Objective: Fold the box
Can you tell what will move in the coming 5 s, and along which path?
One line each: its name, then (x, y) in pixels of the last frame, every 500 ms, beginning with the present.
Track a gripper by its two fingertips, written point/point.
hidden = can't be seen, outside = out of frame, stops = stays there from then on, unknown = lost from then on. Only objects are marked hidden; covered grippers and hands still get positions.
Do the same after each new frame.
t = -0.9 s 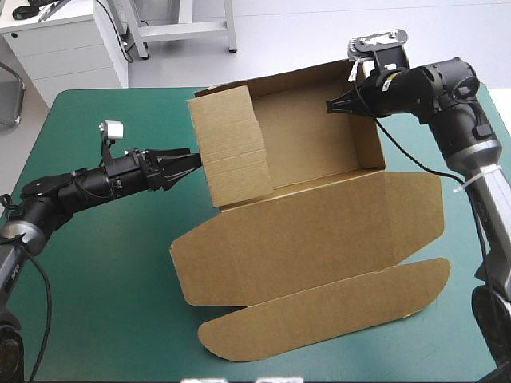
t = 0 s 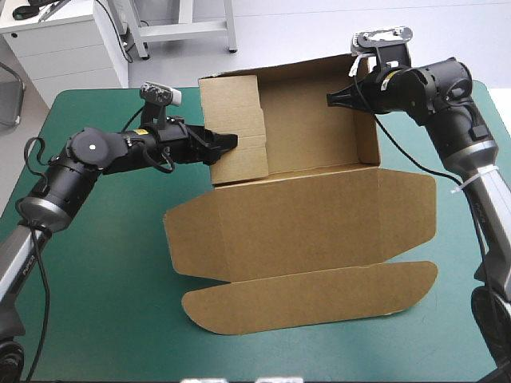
brown cardboard box: (299, 200) (293, 196) (288, 202) (281, 240) (284, 262) (284, 269) stops
left gripper: (224, 149)/(220, 146) (217, 140)/(203, 138) (211, 136)/(201, 136) (210, 165)/(202, 163) (214, 189)/(206, 187) (219, 198)/(208, 196) (221, 187)/(193, 177) (178, 153)/(160, 143) (133, 230)/(118, 218) (111, 294)/(97, 281) (99, 295)/(85, 282)
right gripper: (358, 109)/(366, 109) (354, 107)/(362, 107) (352, 111)/(360, 110) (341, 141)/(349, 140) (338, 167)/(346, 165) (330, 174)/(343, 171) (313, 174)/(356, 168) (317, 153)/(358, 147) (318, 153)/(360, 148) (314, 170)/(354, 165) (326, 177)/(345, 172)

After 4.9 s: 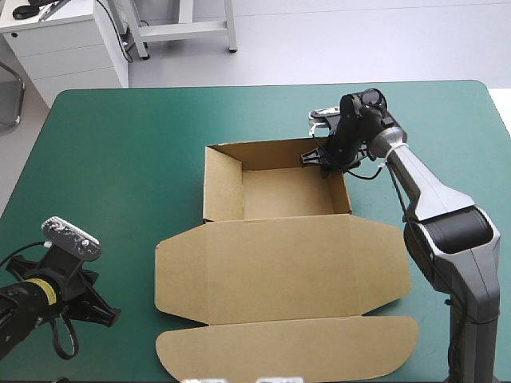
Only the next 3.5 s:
brown cardboard box: (283, 266) (309, 266) (380, 216) (435, 199) (440, 198) stops
left gripper: (99, 295)/(85, 282) (99, 295)/(85, 282) (96, 293)/(81, 281) (93, 291)/(77, 278) (93, 291)/(77, 278) (94, 286)/(78, 274) (114, 288)/(98, 277) (114, 307)/(99, 295)
right gripper: (324, 178)/(345, 173) (338, 168)/(346, 165) (425, 123)/(432, 122) (502, 115)/(509, 116) outside (475, 89)/(508, 93) (378, 148)/(410, 144) (390, 237)/(421, 230)

